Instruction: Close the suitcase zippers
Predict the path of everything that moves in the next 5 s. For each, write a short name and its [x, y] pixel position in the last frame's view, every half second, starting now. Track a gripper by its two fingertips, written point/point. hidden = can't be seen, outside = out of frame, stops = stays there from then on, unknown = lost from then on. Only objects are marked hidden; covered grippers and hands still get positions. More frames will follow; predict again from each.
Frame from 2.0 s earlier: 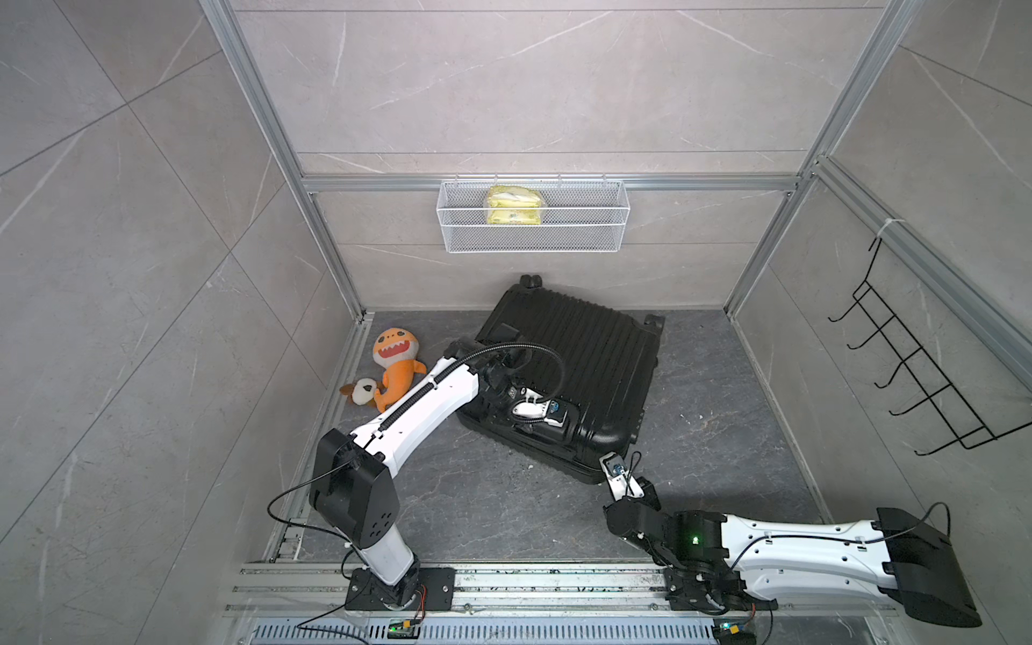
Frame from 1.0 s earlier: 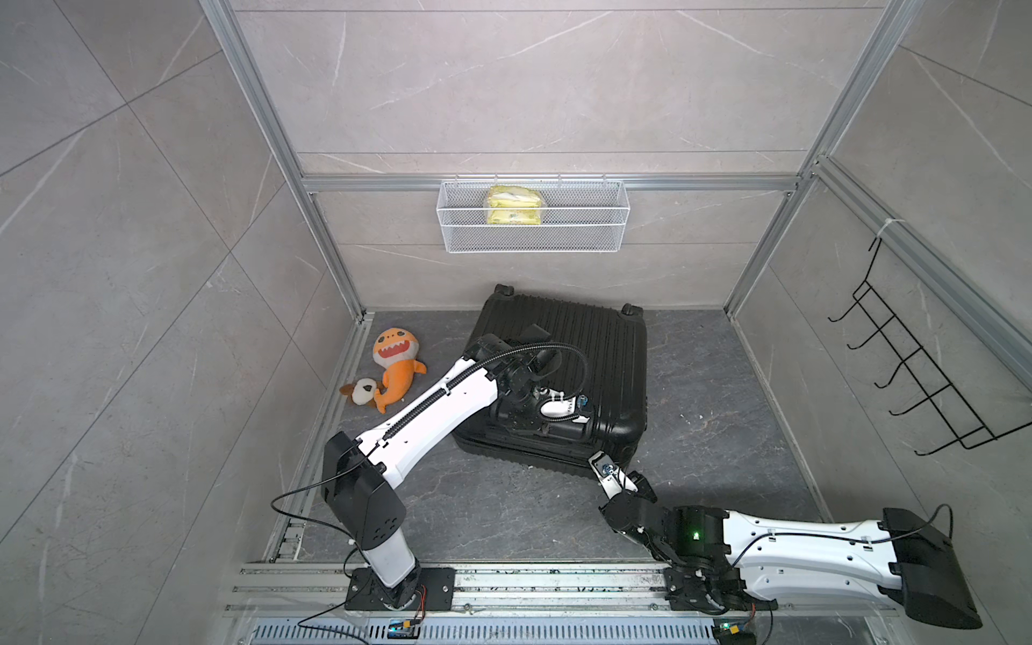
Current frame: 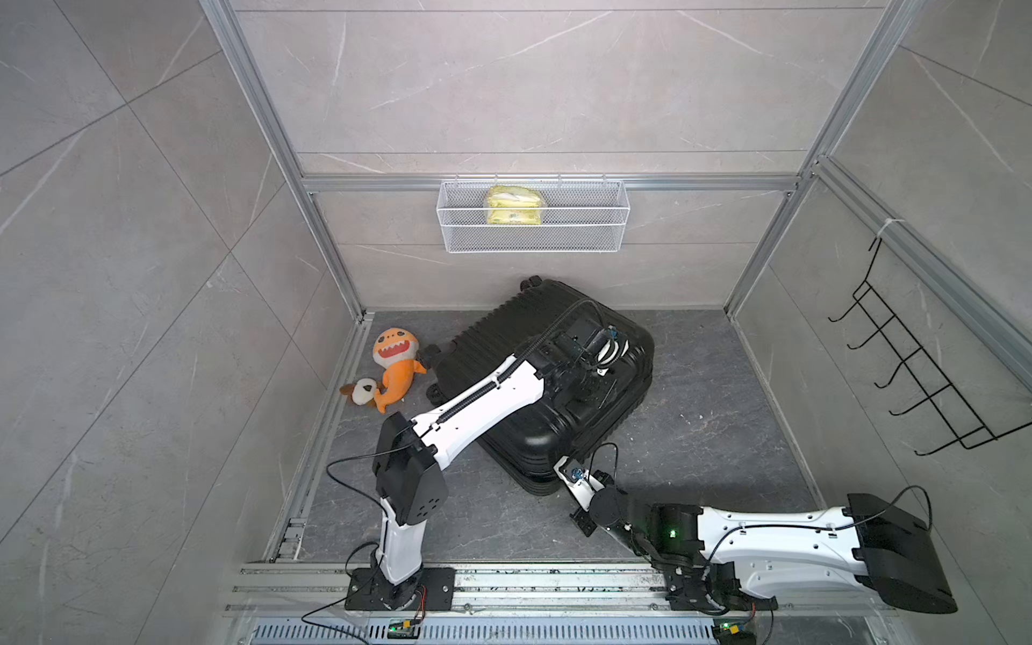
black hard-shell suitcase: [543, 382] [537, 377] [530, 377] [532, 378] [537, 380] [545, 382] [545, 382] [545, 382] [545, 382] [559, 383] [578, 383]
robot's left gripper: [604, 390]/[613, 396] [609, 375]/[619, 377] [604, 368]/[615, 368] [608, 360]/[618, 359] [609, 330]/[651, 335] [513, 326]/[549, 355] [457, 372]/[478, 411] [451, 387]/[463, 427] [463, 413]/[468, 447] [475, 427]/[476, 444] [501, 430]/[506, 447]
robot's right gripper: [563, 482]/[563, 481] [564, 483]/[564, 483] [564, 484]/[565, 483] [564, 477]/[564, 477] [594, 475]/[595, 475] [619, 469]/[619, 469] [621, 468]/[622, 468] [621, 468]/[621, 468] [621, 468]/[621, 468] [608, 472]/[608, 472] [580, 475]/[581, 475]

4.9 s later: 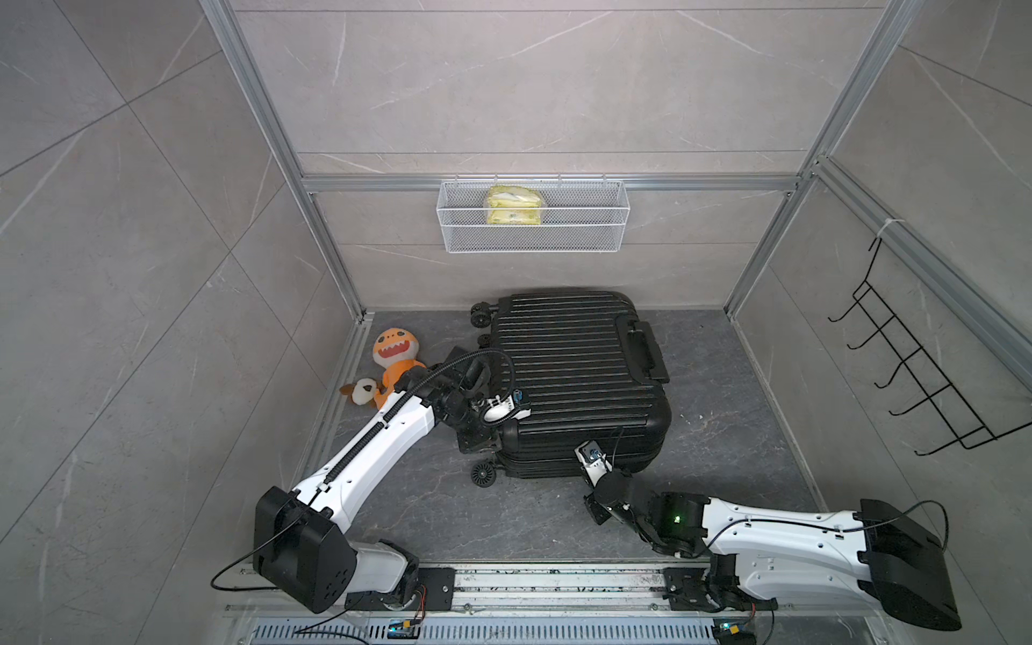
black hard-shell suitcase: [576, 384] [592, 375] [598, 372] [593, 369] [587, 369] [579, 368] stops
robot's left gripper: [496, 430]/[500, 448] [543, 429]/[554, 443] [557, 432]/[570, 443] [562, 433]/[576, 443] [562, 435]/[577, 444] [565, 438]/[581, 445] [569, 438]/[586, 444] [572, 437]/[588, 442] [573, 437]/[590, 442] [576, 435]/[593, 440] [565, 426]/[587, 433]
robot's right gripper: [584, 476]/[584, 476] [572, 472]/[573, 472] [579, 472]/[579, 471] [585, 471]/[586, 470] [584, 472]/[585, 472] [578, 472]/[578, 472] [579, 472]/[579, 471] [576, 470]/[576, 470] [576, 470]/[577, 470] [587, 468]/[591, 466] [590, 468]/[609, 460]

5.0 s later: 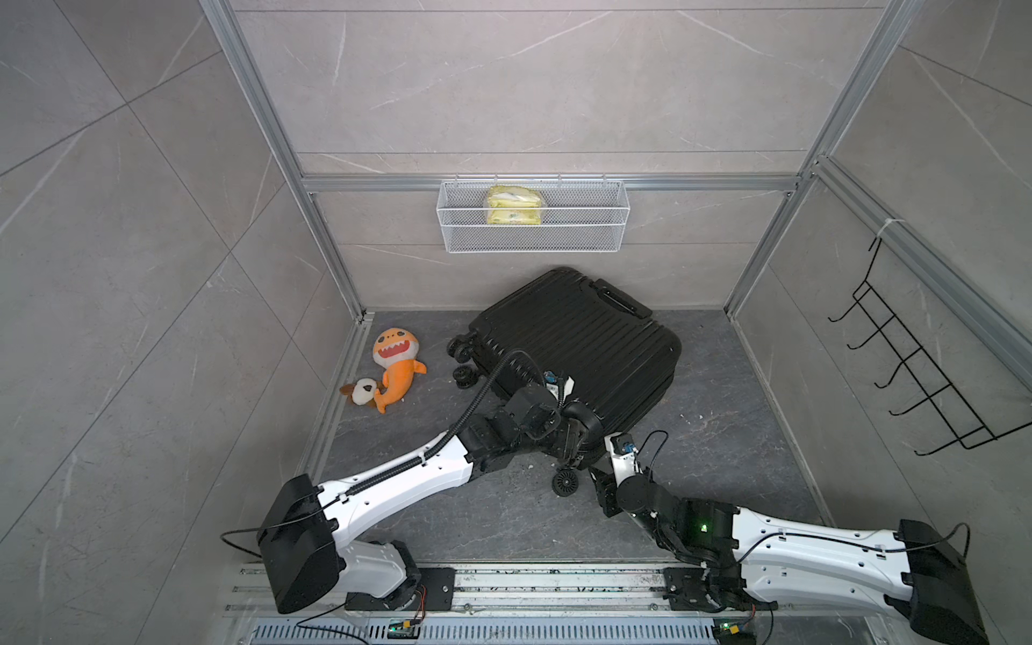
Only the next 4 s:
robot's left gripper: [565, 426]/[587, 433] [531, 402]/[561, 409] [437, 396]/[469, 394] [420, 401]/[451, 397] [412, 394]/[444, 391] [386, 414]/[416, 410] [396, 413]/[428, 411] [403, 405]/[439, 406] [398, 407]/[435, 405]
robot's right gripper: [590, 468]/[609, 460] [609, 459]/[634, 453] [677, 435]/[712, 445] [702, 424]/[744, 434] [683, 404]/[720, 412] [696, 403]/[732, 416] [691, 402]/[726, 413] [670, 400]/[705, 405] [659, 395]/[696, 396]

